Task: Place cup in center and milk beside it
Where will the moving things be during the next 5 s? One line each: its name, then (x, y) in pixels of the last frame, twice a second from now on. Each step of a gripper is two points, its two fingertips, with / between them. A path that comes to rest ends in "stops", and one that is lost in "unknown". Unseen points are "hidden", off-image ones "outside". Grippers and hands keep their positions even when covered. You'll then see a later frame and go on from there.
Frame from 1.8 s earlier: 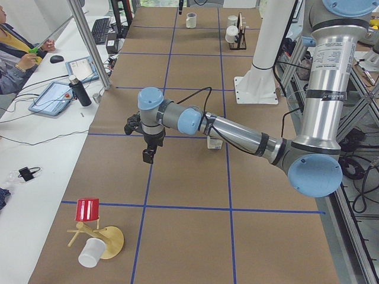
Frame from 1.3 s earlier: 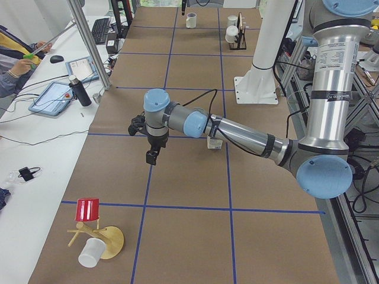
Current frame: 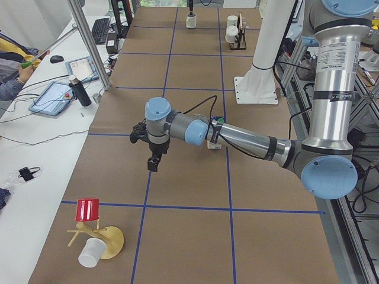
white mug: (191, 21) (191, 21) (190, 21) (189, 22) (184, 27) (178, 34) (172, 60) hidden hidden hidden (174, 81)
robot's left gripper: (155, 171)/(164, 154) (155, 170)/(164, 154) (156, 170)/(165, 154) (156, 170)/(165, 154) (156, 170)/(165, 154) (156, 170)/(165, 153) (156, 172)/(165, 155) (155, 171)/(164, 155) (158, 150)/(163, 134) (183, 125)/(184, 110) (209, 120)/(208, 106)
robot's right gripper: (191, 16)/(191, 11) (193, 16)/(193, 12) (193, 18)/(193, 14) (191, 20)/(191, 18) (186, 18)/(186, 17) (180, 28)/(180, 27) (173, 55)/(174, 55) (174, 73)/(174, 73) (173, 76)/(175, 73) (168, 61)/(173, 56) (168, 56)/(173, 51)

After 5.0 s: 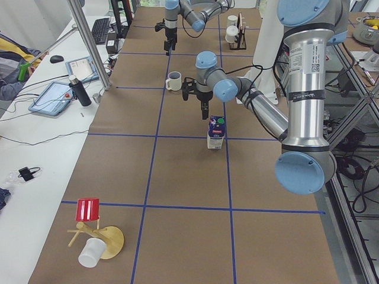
blue and white milk carton: (216, 133) (216, 133) (216, 133) (216, 133) (216, 132) (212, 128) (194, 108) (175, 88) (169, 84) (165, 82) (165, 82)
robot's left gripper: (207, 120)/(207, 106) (214, 124)/(214, 111) (215, 128)/(214, 115) (213, 130)/(213, 118) (214, 131)/(213, 121) (214, 125)/(213, 118) (195, 104)/(194, 97) (175, 83)/(174, 78) (166, 73)/(165, 69) (165, 73)/(165, 64) (168, 81)/(168, 70)
robot's right gripper: (168, 56)/(173, 51) (168, 56)/(174, 51) (168, 56)/(174, 51) (169, 56)/(174, 51) (169, 56)/(174, 51) (169, 56)/(174, 51) (169, 52)/(175, 47) (175, 40)/(179, 35) (178, 36)/(181, 31) stops

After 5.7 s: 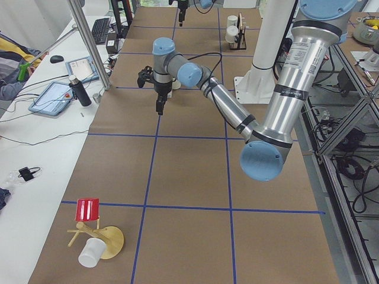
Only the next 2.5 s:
robot's left gripper: (159, 117)/(164, 104) (145, 149)/(154, 134) (143, 159)/(152, 143) (146, 168)/(155, 152) (156, 167)/(162, 150) (159, 164)/(164, 146)
robot's right gripper: (181, 26)/(183, 21) (185, 16)/(186, 11) (188, 14)/(189, 9) stops

